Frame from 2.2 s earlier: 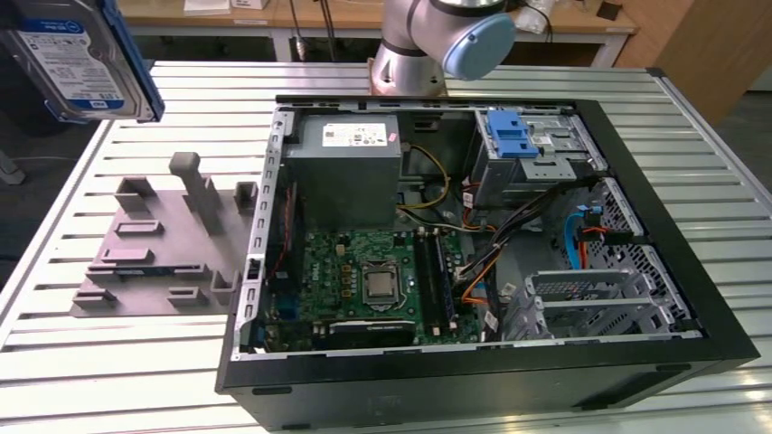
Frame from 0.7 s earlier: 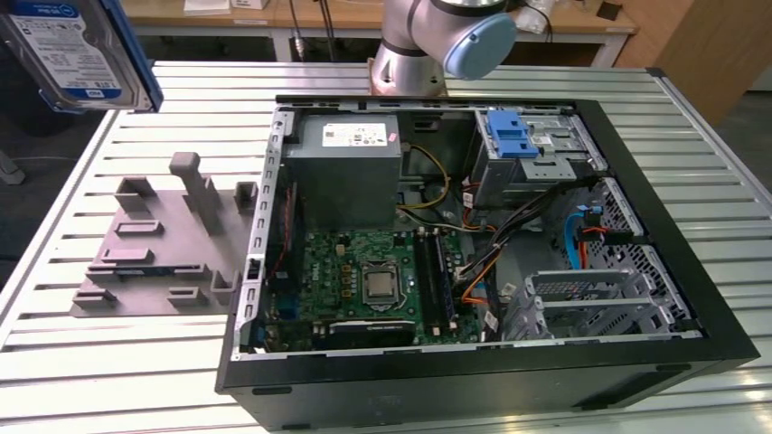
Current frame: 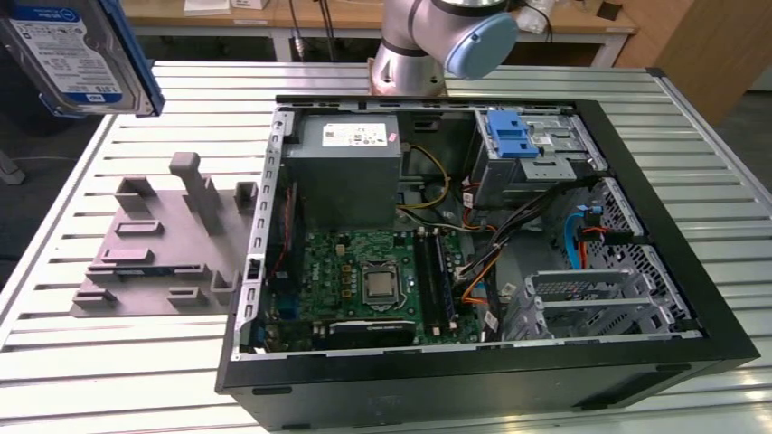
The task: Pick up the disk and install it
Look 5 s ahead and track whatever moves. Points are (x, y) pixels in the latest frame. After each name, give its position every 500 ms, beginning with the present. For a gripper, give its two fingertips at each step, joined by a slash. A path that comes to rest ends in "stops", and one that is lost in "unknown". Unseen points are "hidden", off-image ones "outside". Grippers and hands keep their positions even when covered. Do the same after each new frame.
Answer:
hard disk in blue caddy: (75, 46) (84, 47) (93, 47) (102, 48) (110, 49) (115, 51) (120, 54) (125, 57) (132, 59) (145, 60) (153, 63)
black two-finger gripper: (0, 17)/(6, 7) (8, 17)/(15, 7) (17, 17)/(24, 7) (27, 17)/(34, 7) (36, 17)/(43, 8) (41, 21)/(48, 11) (46, 24)/(54, 13) (51, 27)/(59, 16) (58, 29)/(65, 18) (71, 30)/(78, 19) (80, 32)/(87, 21)

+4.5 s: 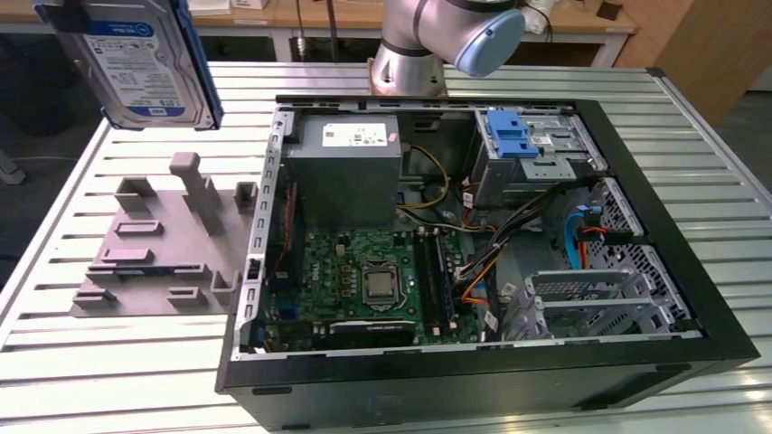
hard disk in blue caddy: (145, 60) (153, 63) (158, 66) (163, 69) (170, 69) (177, 70) (183, 71) (191, 72) (200, 73) (209, 75) (216, 76)
black two-finger gripper: (71, 30)/(78, 19) (80, 32)/(87, 21) (86, 35)/(94, 24) (92, 39)/(99, 28) (100, 40)/(107, 29) (108, 40)/(115, 29) (115, 42)/(122, 31) (124, 43)/(130, 32) (135, 44)/(141, 33) (145, 46)/(151, 35) (153, 47)/(159, 36)

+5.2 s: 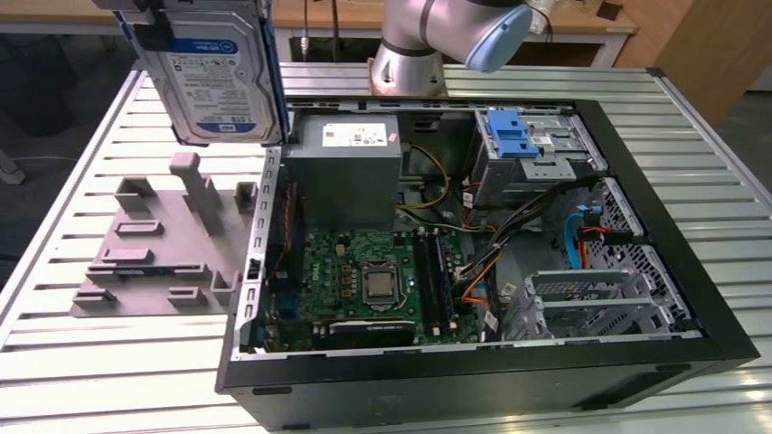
hard disk in blue caddy: (218, 76) (228, 77) (235, 78) (241, 79) (245, 80) (247, 80) (249, 80) (250, 80) (256, 81) (265, 85) (282, 87)
black two-finger gripper: (157, 47)/(162, 36) (168, 49)/(173, 39) (176, 49)/(181, 39) (182, 50)/(187, 39) (187, 51)/(192, 40) (189, 51)/(194, 40) (191, 51)/(196, 40) (193, 51)/(198, 40) (201, 52)/(205, 42) (210, 56)/(215, 45) (229, 58)/(233, 47)

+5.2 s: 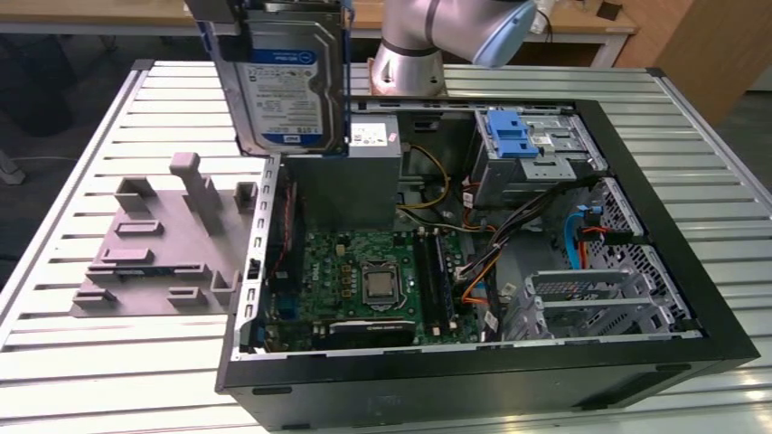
hard disk in blue caddy: (288, 88) (304, 90) (320, 93) (337, 95) (353, 97) (371, 97) (388, 98) (406, 99) (413, 102) (414, 107) (416, 112)
black two-finger gripper: (236, 59)/(240, 48) (256, 62)/(258, 51) (275, 64)/(277, 53) (294, 67)/(295, 55) (313, 69)/(314, 57) (332, 70)/(333, 58) (352, 72)/(352, 60) (371, 73)/(371, 61) (379, 77)/(379, 64) (380, 82)/(380, 69) (380, 87)/(380, 74)

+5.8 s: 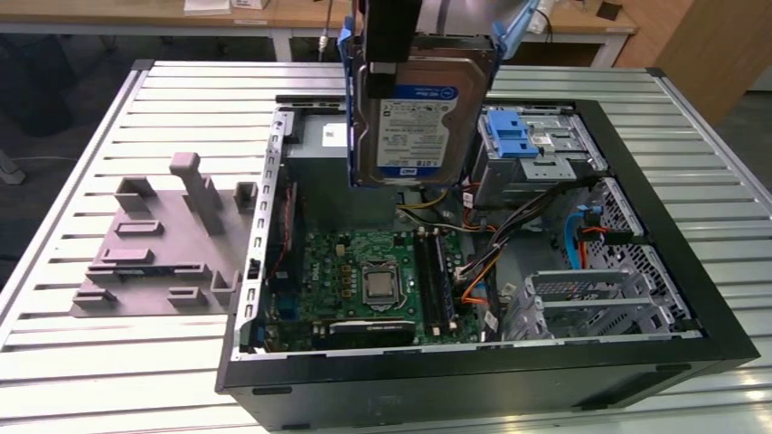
hard disk in blue caddy: (417, 121) (429, 128) (441, 136) (454, 143) (466, 151) (483, 155) (490, 166) (498, 177) (510, 185) (518, 192) (524, 198)
black two-finger gripper: (381, 95)/(381, 82) (394, 103)/(393, 90) (406, 111)/(405, 98) (418, 120)/(417, 105) (431, 128)/(429, 113) (449, 132)/(448, 117) (455, 145)/(454, 130) (462, 158)/(461, 142) (475, 166)/(473, 150) (483, 173)/(480, 157) (489, 181)/(486, 164)

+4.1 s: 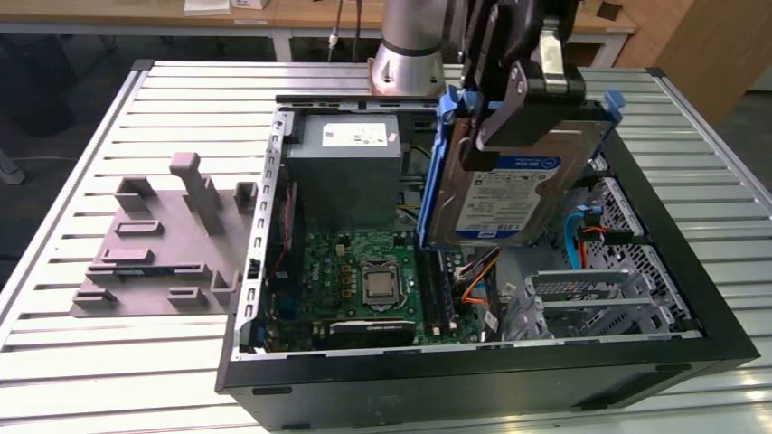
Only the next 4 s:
hard disk in blue caddy: (513, 187) (519, 193) (525, 200) (532, 206) (538, 212) (548, 215) (557, 217) (567, 219) (577, 222)
black two-finger gripper: (478, 168)/(475, 152) (484, 175)/(481, 159) (490, 182)/(487, 166) (496, 189)/(492, 173) (502, 197)/(498, 180) (513, 200)/(509, 183) (525, 203)/(520, 186) (536, 206)/(532, 189) (548, 209)/(543, 192)

